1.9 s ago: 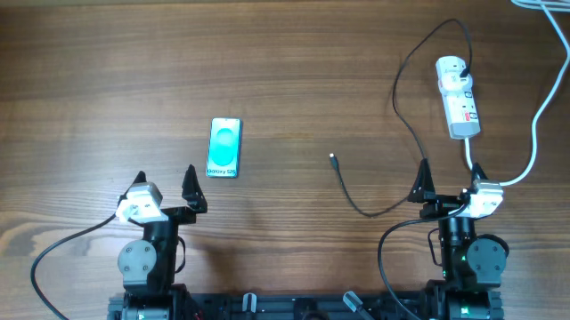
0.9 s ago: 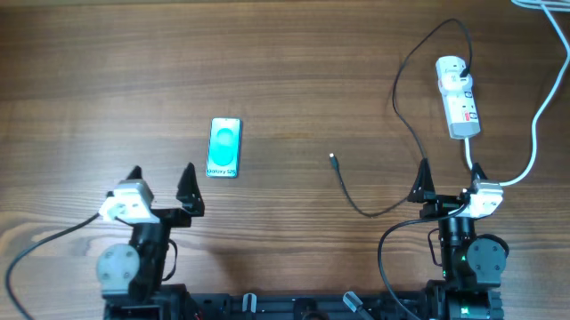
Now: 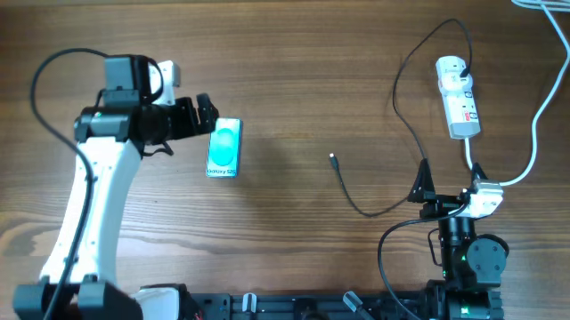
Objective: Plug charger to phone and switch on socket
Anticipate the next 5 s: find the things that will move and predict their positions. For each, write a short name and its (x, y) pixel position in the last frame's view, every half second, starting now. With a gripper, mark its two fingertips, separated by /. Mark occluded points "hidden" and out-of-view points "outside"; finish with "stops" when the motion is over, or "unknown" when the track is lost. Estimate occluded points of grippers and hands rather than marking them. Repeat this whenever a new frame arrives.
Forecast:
phone with turquoise screen: (224, 148) (224, 148) (224, 148) (224, 148) (224, 148) (223, 147) (223, 147) (221, 141) (220, 135) (225, 129) (261, 128)
robot's left gripper: (177, 124)/(218, 117) (203, 151)/(244, 153) (204, 157)/(243, 159) (206, 151)/(244, 153) (205, 152)/(244, 153) (205, 150)/(244, 152) (211, 148)/(239, 150) (213, 148)/(236, 150) (210, 155)/(233, 156) (212, 127)/(238, 124) (260, 133)/(280, 116)

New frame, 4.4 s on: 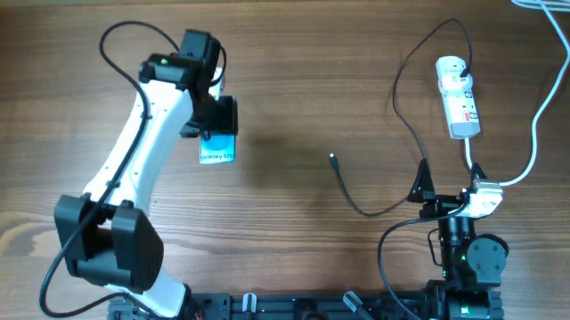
phone with turquoise screen: (218, 130) (254, 128) (278, 124) (279, 115) (272, 111) (268, 106) (273, 107) (282, 110) (285, 110) (286, 112) (277, 115)
robot's left gripper: (206, 132)/(233, 131) (246, 132)/(268, 117) (270, 135)/(288, 115) (270, 124)/(288, 105) (262, 118)/(281, 99) (257, 115)/(276, 96) (261, 115)/(280, 96) (270, 119)/(290, 101) (275, 120)/(295, 101) (274, 120)/(294, 101) (246, 105)/(276, 71)
robot's right gripper: (424, 160)/(472, 164) (424, 160)/(472, 164) (414, 161)/(437, 165) (405, 151)/(432, 157) (325, 146)/(355, 140) (269, 134)/(297, 121) (268, 111)/(290, 110) (273, 108)/(287, 109) (279, 110)/(284, 111) (282, 112)/(283, 112) (306, 117)/(306, 118)

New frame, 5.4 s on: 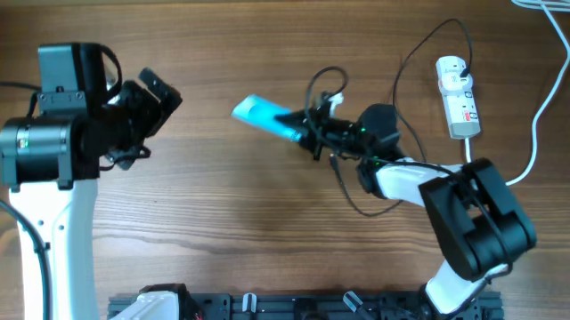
phone with turquoise screen: (268, 118) (265, 124) (264, 125) (265, 117) (245, 108) (225, 112) (222, 121) (222, 123) (222, 124) (225, 116) (235, 90)
black charger cable: (405, 123) (405, 123) (405, 123) (405, 123) (405, 123) (405, 123) (405, 123) (405, 123) (405, 123) (398, 121) (376, 119)
robot's left gripper: (143, 136)/(177, 95) (228, 160)/(255, 124) (247, 130)/(257, 109) (251, 112)/(251, 111) (245, 108)/(245, 107) (212, 107)/(212, 107) (214, 111)/(214, 111) (214, 112)/(214, 112) (214, 113)/(214, 113) (216, 110)/(216, 110) (230, 77)/(230, 77)
robot's right gripper: (274, 121)/(274, 122) (264, 124)/(264, 125) (262, 126)/(262, 127) (264, 118)/(264, 119) (262, 116)/(262, 126) (302, 119)/(335, 128) (328, 167)/(355, 159) (328, 167)/(344, 161) (335, 171)/(340, 169) (328, 175)/(328, 174) (291, 158)/(291, 158)

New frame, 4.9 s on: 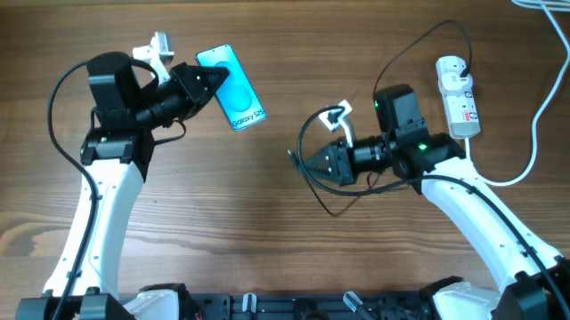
phone with turquoise screen: (231, 87) (250, 100) (247, 101) (247, 103) (249, 103) (253, 105) stops
robot's left gripper: (225, 73)/(225, 73) (246, 85)/(246, 85) (242, 86)/(242, 86) (242, 89)/(242, 89) (246, 90)/(246, 89) (248, 91)/(248, 90) stops
robot's right gripper: (300, 168)/(301, 168) (275, 156)/(275, 156) (274, 160)/(274, 160) (275, 155)/(275, 155) (275, 159)/(276, 159) (278, 162)/(278, 162) (278, 161)/(279, 161) (277, 162)/(277, 161) (278, 168)/(278, 168) stops

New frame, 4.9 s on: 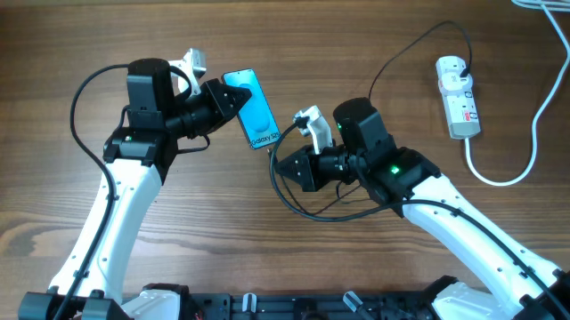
phone with turquoise screen: (252, 108) (252, 108) (252, 109) (251, 110) (251, 110) (252, 110) (252, 109) (253, 109) (257, 114) (268, 121) (289, 130)
robot's left gripper: (247, 95)/(248, 94) (247, 95)/(248, 94) (247, 95)/(248, 94) (247, 96)/(248, 96) (248, 95)/(248, 95) (248, 95)/(248, 95) (248, 95)/(248, 95) (248, 94)/(248, 94) (256, 101)/(257, 101) (263, 108)/(263, 108) (280, 112)/(280, 112)
robot's right gripper: (277, 167)/(277, 167) (274, 165)/(275, 165) (275, 166)/(275, 166) (273, 164)/(273, 164) (272, 164)/(276, 162) (269, 162)/(274, 159) (266, 163)/(271, 160) (266, 159)/(268, 158) (266, 165)/(267, 164) (267, 171)/(268, 170) (282, 156)/(301, 147)

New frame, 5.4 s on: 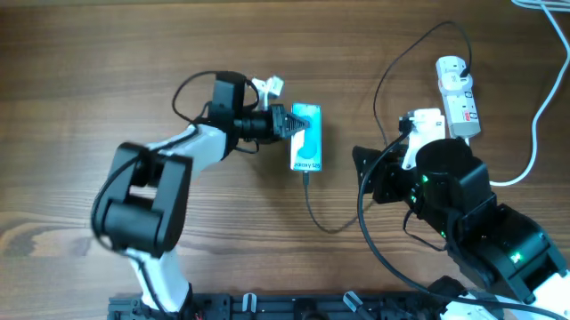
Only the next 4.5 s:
phone with turquoise screen: (305, 137) (305, 147) (310, 146) (316, 144) stops
robot's left gripper: (308, 125)/(308, 124) (305, 139)/(307, 138) (300, 138)/(308, 134) (284, 132)/(292, 128) (191, 119)/(215, 112) (113, 241)/(157, 225) (111, 261)/(166, 238) stops
robot's right gripper: (356, 150)/(393, 147) (356, 150)/(397, 147) (346, 147)/(388, 146) (379, 116)/(425, 134) (487, 102)/(487, 102) (482, 89)/(482, 89) (470, 95)/(471, 95) (470, 91)/(471, 91) (453, 97)/(453, 97) (444, 81)/(445, 81)

